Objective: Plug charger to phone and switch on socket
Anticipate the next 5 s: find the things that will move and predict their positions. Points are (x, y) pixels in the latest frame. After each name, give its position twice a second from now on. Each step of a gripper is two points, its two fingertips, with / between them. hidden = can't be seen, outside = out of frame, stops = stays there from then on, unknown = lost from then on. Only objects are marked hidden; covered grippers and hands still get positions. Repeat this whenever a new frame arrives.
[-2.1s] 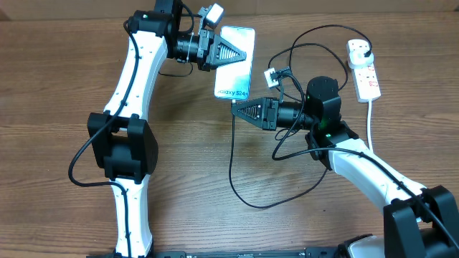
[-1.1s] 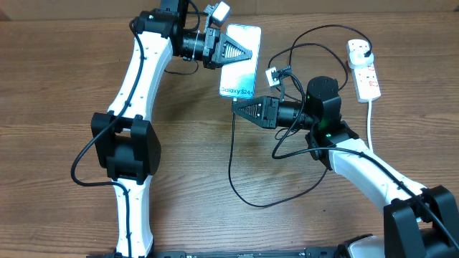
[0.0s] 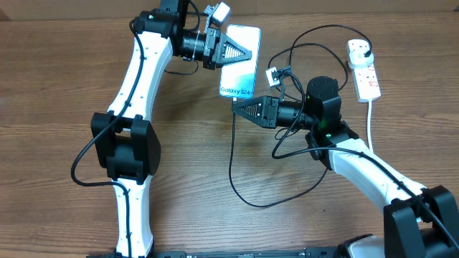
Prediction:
Galaxy smartphone: (240, 62) (240, 61) (240, 61) (240, 59) (242, 57) (237, 55) (220, 48) (217, 47) stops
black charger cable: (296, 110) (296, 110) (296, 110) (295, 109) (294, 108) (295, 111) (298, 116) stops
robot's left gripper: (250, 55)/(250, 55) (250, 55)/(250, 55) (250, 55)/(250, 54) (250, 55)/(250, 55) (252, 51)/(252, 51) (246, 47)/(246, 47) (224, 39)/(224, 39) stops
robot's right gripper: (235, 107)/(235, 107) (235, 106)/(235, 106) (235, 104)/(235, 104) (233, 104)/(233, 104) (235, 99)/(235, 99) (237, 109)/(237, 109) (245, 129)/(245, 129) (237, 131)/(238, 131) (238, 134)/(243, 135) (239, 134)/(242, 135) (240, 135)/(251, 136)

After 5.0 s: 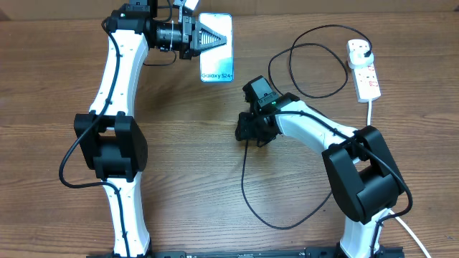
robot's right gripper: (240, 135)/(251, 136) (245, 139)/(255, 140) (241, 135)/(241, 135) (232, 130)/(240, 130) (233, 125)/(253, 126) (248, 125)/(272, 124) (249, 123)/(272, 120) (246, 122)/(274, 120) (260, 112)/(280, 117) (263, 121)/(272, 124) (261, 122)/(265, 123)

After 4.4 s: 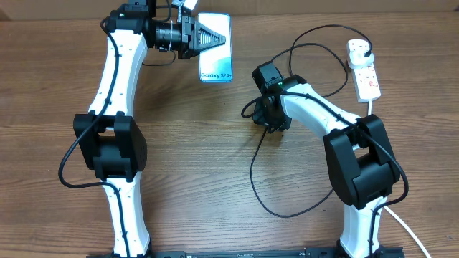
black charger cable: (303, 114) (301, 114) (298, 114) (296, 114) (298, 112) (299, 108) (297, 107) (294, 106) (291, 106) stops
robot's right gripper: (262, 121)/(274, 124) (261, 122)/(267, 123) (243, 124)/(243, 124) (223, 122)/(223, 122) (224, 122)/(224, 122) (249, 96)/(249, 96) (230, 101)/(230, 101) (222, 95)/(222, 95) (216, 97)/(216, 97) (215, 93)/(215, 93) (215, 93)/(215, 93)

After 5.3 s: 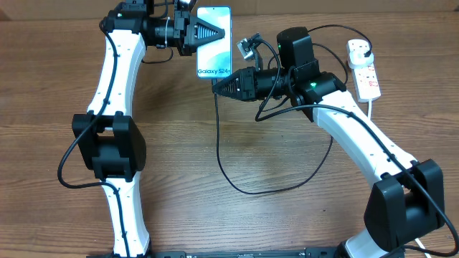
robot's left gripper: (223, 34)/(223, 34) (217, 27)/(217, 27) (216, 27)/(216, 27) (224, 30)/(224, 29) stops

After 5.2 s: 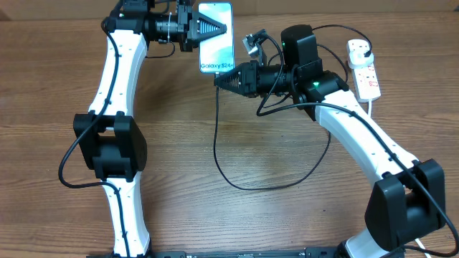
Galaxy smartphone: (217, 38) (219, 54) (214, 78) (212, 97) (207, 107) (203, 112) (204, 116) stops
black charger cable: (289, 103) (288, 107) (285, 114) (285, 120) (284, 122) stops
robot's left gripper: (226, 30)/(226, 30) (228, 44)/(228, 44) (217, 74)/(217, 74) (219, 95)/(219, 95) (209, 106)/(209, 106) (206, 109)/(206, 109) (206, 114)/(210, 113) (201, 114)/(212, 110) (195, 113)/(210, 108) (181, 116)/(198, 111) (153, 60)/(184, 54)
robot's right gripper: (218, 82)/(221, 83) (224, 81)/(231, 84) (251, 91)/(264, 96) (247, 99)/(266, 101) (247, 99)/(268, 102) (248, 99)/(269, 102) (249, 100)/(270, 103) (249, 100)/(270, 103) (249, 100)/(270, 103) (250, 99)/(271, 102) (270, 92)/(291, 98)

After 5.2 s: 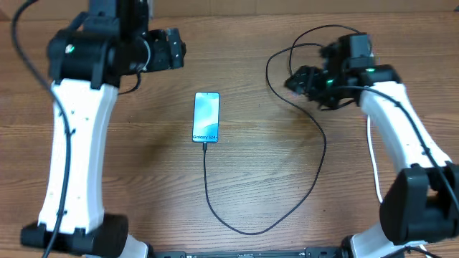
robot's left gripper: (141, 58)/(179, 51) (136, 72)/(179, 65) stops
robot's right gripper: (290, 85)/(310, 93) (334, 71)/(360, 87) (368, 64)/(398, 81) (379, 60)/(408, 77) (381, 65)/(407, 83) (380, 64)/(405, 82) (375, 67)/(399, 85) (374, 68)/(399, 86) (369, 70)/(395, 86) (368, 69)/(393, 87) (378, 58)/(402, 77)

